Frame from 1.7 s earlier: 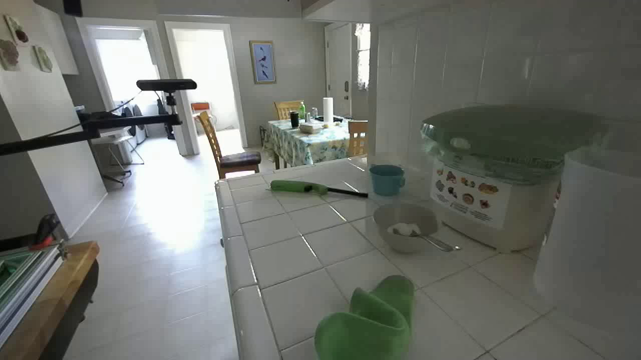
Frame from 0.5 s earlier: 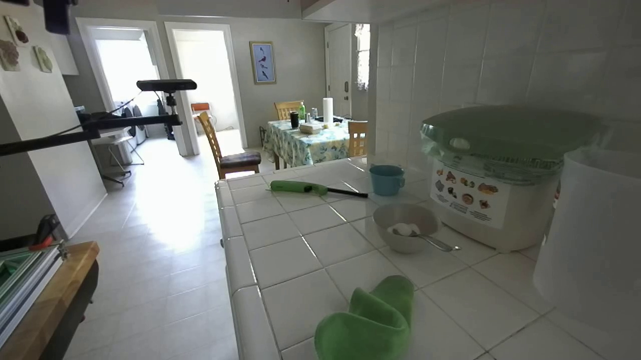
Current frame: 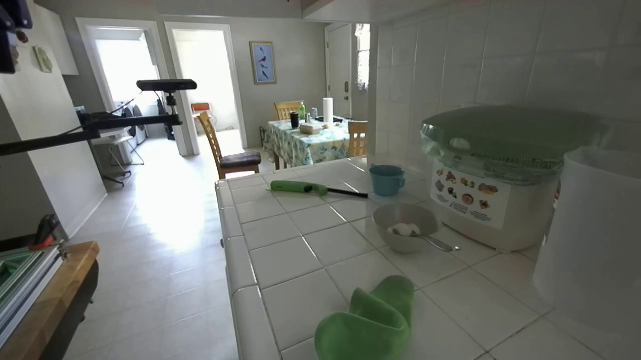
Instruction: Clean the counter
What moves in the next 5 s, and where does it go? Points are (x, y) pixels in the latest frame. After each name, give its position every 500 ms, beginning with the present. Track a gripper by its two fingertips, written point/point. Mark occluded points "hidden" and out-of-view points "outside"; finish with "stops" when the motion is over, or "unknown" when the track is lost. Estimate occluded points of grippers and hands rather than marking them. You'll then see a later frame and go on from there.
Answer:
gripper: outside outside outside outside/(30, 84) (169, 184)/(201, 161) (245, 223)/(260, 192) (280, 262)/(287, 224) (367, 289)/(356, 247) (392, 317)/(377, 271) (389, 334)/(379, 290) (381, 322)/(378, 309)

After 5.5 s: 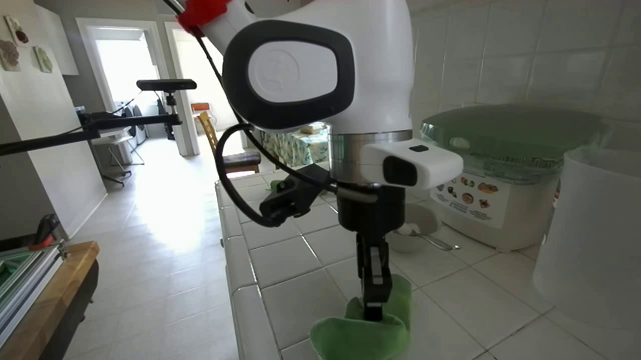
green cloth: (365, 324) (330, 269) (294, 213) (293, 195) (287, 187) (280, 220) (278, 228) (277, 221) (284, 222) (305, 254) (297, 227)
gripper: (375, 320)/(374, 318) (384, 224)/(384, 222) (299, 162)/(299, 161) (274, 148)/(273, 147) (278, 154)/(277, 153) (272, 202)/(271, 201) (274, 233)/(274, 232) (270, 237)/(270, 236) (275, 222)/(274, 222) (301, 280)/(300, 279) (291, 240)/(290, 239)

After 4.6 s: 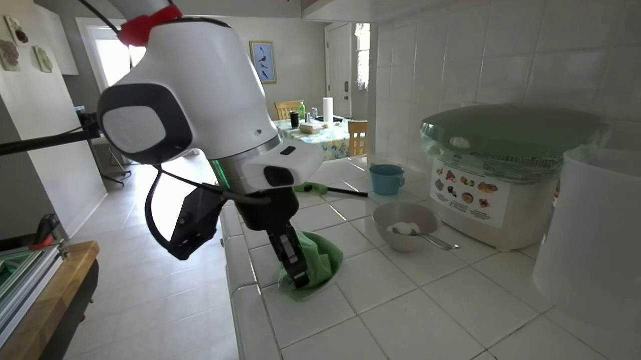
green cloth: (311, 264) (295, 223) (308, 254) (312, 255) (301, 232) (317, 258) (346, 296) (363, 299) (380, 303) stops
gripper: (302, 285)/(302, 284) (286, 231)/(285, 230) (296, 258)/(295, 257) (308, 297)/(308, 296) (291, 236)/(290, 235) (307, 267)/(307, 266) (353, 332)/(352, 329) outside/(377, 333) (367, 306)/(345, 257) (329, 233)/(316, 208) (312, 220)/(305, 198)

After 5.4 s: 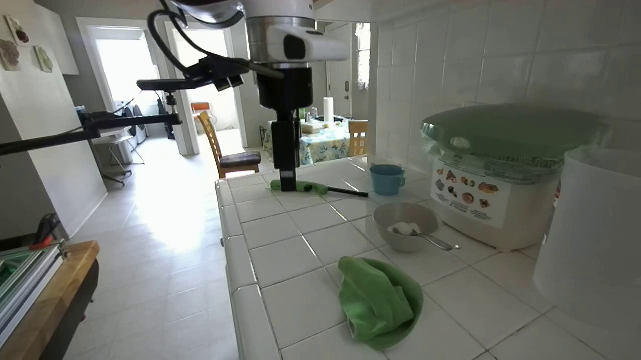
gripper: (291, 191)/(294, 169) (300, 163)/(304, 145) (297, 172)/(300, 154) (317, 165)/(316, 149) (317, 181)/(321, 164) (310, 193)/(315, 176) (320, 203)/(324, 187) (330, 198)/(333, 182) (333, 198)/(336, 183) (338, 196)/(339, 188) (339, 193)/(339, 191)

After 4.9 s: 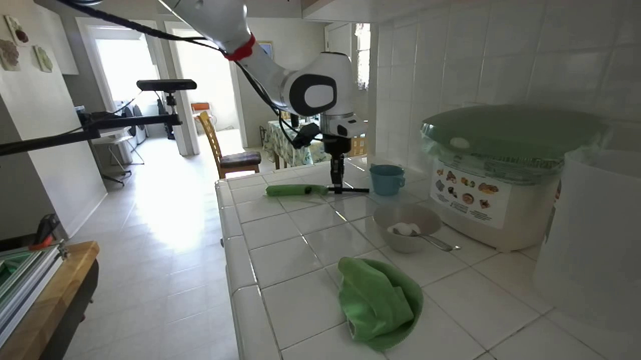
green and black utility lighter: (309, 190) (306, 183) (303, 178) (303, 190) (315, 205) (322, 220) (324, 225) stops
gripper: (339, 194)/(339, 191) (340, 188)/(341, 186) (335, 183)/(334, 181) (338, 197)/(337, 195) (358, 205)/(356, 203) (364, 219)/(361, 217) (366, 217)/(356, 208) (356, 177)/(338, 164) (326, 169)/(310, 157) (306, 132)/(290, 123) (284, 122)/(271, 113)

